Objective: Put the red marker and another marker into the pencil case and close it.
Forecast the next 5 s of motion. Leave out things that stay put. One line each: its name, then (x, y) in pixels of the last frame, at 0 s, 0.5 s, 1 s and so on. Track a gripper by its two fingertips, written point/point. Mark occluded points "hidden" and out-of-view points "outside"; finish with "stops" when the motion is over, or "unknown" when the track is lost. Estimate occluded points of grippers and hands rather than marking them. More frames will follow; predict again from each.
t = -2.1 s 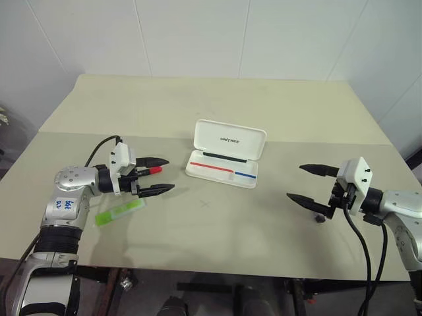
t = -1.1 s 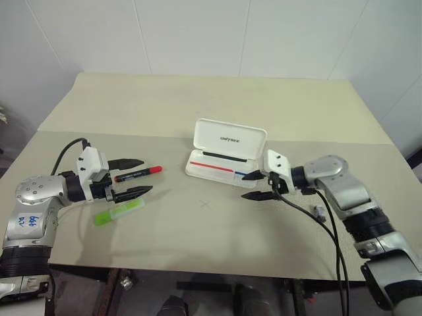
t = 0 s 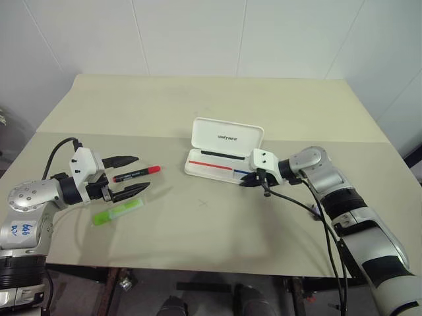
white pencil case: (224, 152) (224, 164) (222, 180) stops
black marker with red cap: (138, 174) (138, 174) (138, 174) (138, 174) (138, 174) (138, 174) (138, 174) (137, 174) (145, 176) (171, 181) (196, 186)
left gripper: (138, 159)/(150, 183) (138, 158)/(150, 183) (139, 159)/(150, 183) (141, 159)/(152, 183) (127, 162)/(137, 185) (112, 166)/(121, 188) (115, 162)/(124, 183) (129, 171)/(137, 184) (138, 176)/(143, 182) (162, 179)/(166, 188) (187, 182)/(189, 193)
right gripper: (241, 180)/(239, 184) (245, 193)/(244, 198) (244, 210)/(243, 216) (241, 204)/(244, 217) (252, 188)/(251, 208) (263, 172)/(259, 199) (270, 166)/(263, 196) (276, 162)/(266, 193) (277, 162)/(267, 194) (269, 168)/(263, 202) (262, 174)/(258, 210)

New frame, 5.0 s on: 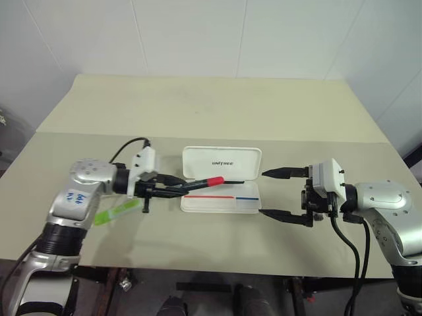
black marker with red cap: (196, 186) (210, 185) (217, 185) (223, 186) stops
green highlighter: (119, 211) (119, 211) (119, 211) (119, 211) (119, 211) (119, 211) (119, 211) (120, 211) (131, 205) (160, 194) (190, 196)
left gripper: (187, 182)/(189, 193) (203, 181)/(205, 197) (213, 181)/(213, 205) (207, 182)/(206, 214) (139, 189)/(143, 219) (110, 198)/(119, 224) (115, 200)/(125, 223) (125, 199)/(132, 216) (139, 199)/(143, 210) (169, 188)/(171, 200) (196, 191)/(198, 203)
right gripper: (262, 174)/(258, 210) (265, 172)/(259, 207) (266, 171)/(258, 205) (266, 169)/(256, 203) (258, 169)/(250, 202) (256, 171)/(249, 204) (259, 172)/(251, 205) (263, 169)/(255, 202) (263, 167)/(254, 200) (258, 169)/(251, 202) (259, 171)/(250, 204)

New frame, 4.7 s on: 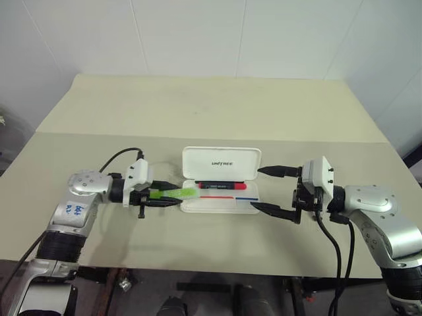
green highlighter: (173, 194) (200, 198) (210, 200) stops
small dark eraser in a sleeve: (319, 213) (319, 213) (319, 213) (319, 213) (319, 213) (319, 213) (319, 213) (317, 213) (288, 203) (252, 192) (248, 202)
left gripper: (181, 188)/(183, 201) (206, 193)/(208, 205) (215, 195)/(216, 207) (216, 191)/(217, 213) (206, 186)/(207, 215) (192, 182)/(194, 212) (191, 178)/(193, 210) (189, 177)/(190, 209) (186, 178)/(187, 210) (183, 180)/(185, 211) (180, 180)/(182, 213)
right gripper: (257, 170)/(250, 203) (260, 172)/(249, 204) (260, 172)/(249, 203) (261, 171)/(249, 202) (284, 177)/(266, 200) (323, 185)/(295, 197) (335, 200)/(305, 204) (322, 206)/(308, 207) (286, 198)/(279, 201) (246, 186)/(243, 195) (242, 198)/(240, 207)

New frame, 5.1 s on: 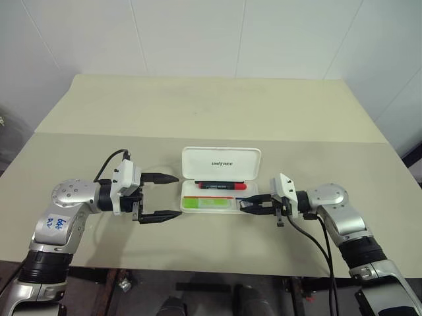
white pencil case: (222, 180) (222, 180) (222, 180) (222, 180) (222, 182) (222, 188) (223, 194) stops
left gripper: (179, 180)/(182, 213) (179, 179)/(182, 212) (174, 174)/(177, 201) (165, 168)/(166, 171) (171, 151)/(172, 154) (182, 164)/(183, 167) (194, 177)/(194, 180) (201, 195)/(201, 198) (203, 199)/(204, 203) (183, 172)/(185, 179) (160, 162)/(166, 184)
right gripper: (242, 200)/(240, 209) (239, 186)/(237, 217) (255, 169)/(251, 199) (273, 157)/(265, 188) (275, 156)/(266, 186) (275, 157)/(265, 187) (276, 158)/(265, 188) (276, 161)/(265, 189) (276, 161)/(264, 190) (275, 161)/(263, 190) (288, 162)/(277, 189)

